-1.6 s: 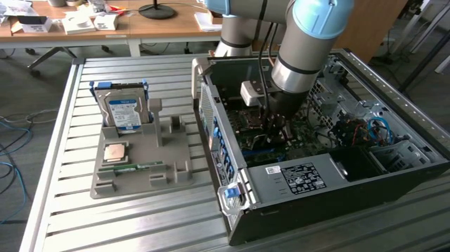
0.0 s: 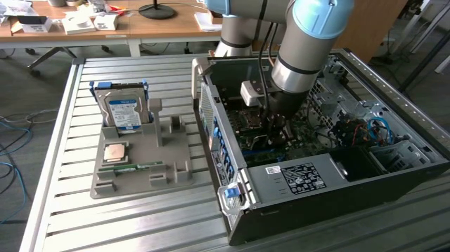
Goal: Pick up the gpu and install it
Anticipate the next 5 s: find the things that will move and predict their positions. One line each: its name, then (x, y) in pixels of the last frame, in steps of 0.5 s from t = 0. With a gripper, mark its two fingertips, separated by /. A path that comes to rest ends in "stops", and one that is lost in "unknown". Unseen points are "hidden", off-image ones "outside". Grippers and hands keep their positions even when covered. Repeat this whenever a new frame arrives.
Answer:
gripper: (262, 135)/(267, 145) (263, 133)/(268, 143) (264, 129)/(269, 139) (266, 126)/(271, 136) (267, 122)/(272, 132) (268, 118)/(274, 128) (269, 116)/(275, 126) (270, 113)/(276, 124) stops

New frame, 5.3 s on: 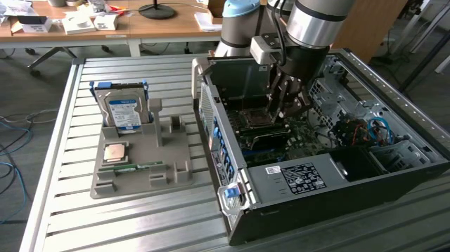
gripper: (271, 110)/(277, 121) (272, 112)/(276, 119) (274, 115)/(274, 116) (274, 115)/(274, 116) (274, 116)/(274, 116) (274, 119)/(274, 119) (273, 122)/(273, 122) (272, 125)/(272, 125) (270, 127)/(271, 128) (268, 128)/(268, 128) (265, 128)/(265, 129)

